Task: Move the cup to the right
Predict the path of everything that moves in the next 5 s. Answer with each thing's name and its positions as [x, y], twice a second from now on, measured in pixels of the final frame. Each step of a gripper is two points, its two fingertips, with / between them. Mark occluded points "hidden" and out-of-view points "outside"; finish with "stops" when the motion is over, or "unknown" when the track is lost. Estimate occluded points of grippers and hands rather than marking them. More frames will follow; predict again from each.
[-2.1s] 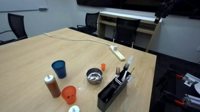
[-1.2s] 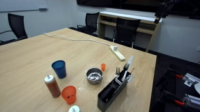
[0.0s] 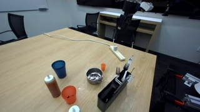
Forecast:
gripper: [124, 30]/[119, 33] [121, 34]/[116, 37] [107, 43]/[102, 49] [101, 45]/[96, 51] [98, 49]/[93, 55] [84, 61]/[78, 68] [77, 71]/[72, 80] [77, 80]/[74, 91] [76, 82]/[73, 92] [75, 79]/[72, 90] [73, 81]/[70, 92]

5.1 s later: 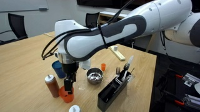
large orange plastic cup: [67, 94] [66, 93] [66, 93] [66, 85] [66, 77] [66, 68] [72, 49] [77, 41] [79, 42] [78, 51] [77, 64]
gripper: [74, 82]/[71, 93] [75, 85]/[73, 96] [73, 85]/[72, 96] [69, 88]/[67, 99] [67, 84]/[65, 92] [69, 65]/[66, 71] [75, 45]/[69, 50] [80, 39]/[72, 41] [84, 39]/[75, 40] [82, 49]/[72, 50] [81, 63]/[70, 63]

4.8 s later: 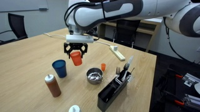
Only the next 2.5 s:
large orange plastic cup: [76, 58] [79, 71] [84, 73] [90, 73] [90, 73] [88, 73]
small steel pot: [95, 76] [95, 76] [97, 77] [103, 77] [104, 77] [104, 77]
gripper: [81, 58]/[70, 58] [83, 70]/[72, 71] [89, 73]/[78, 72] [98, 71]/[86, 72] [112, 67]/[100, 70] [117, 60]/[107, 63]

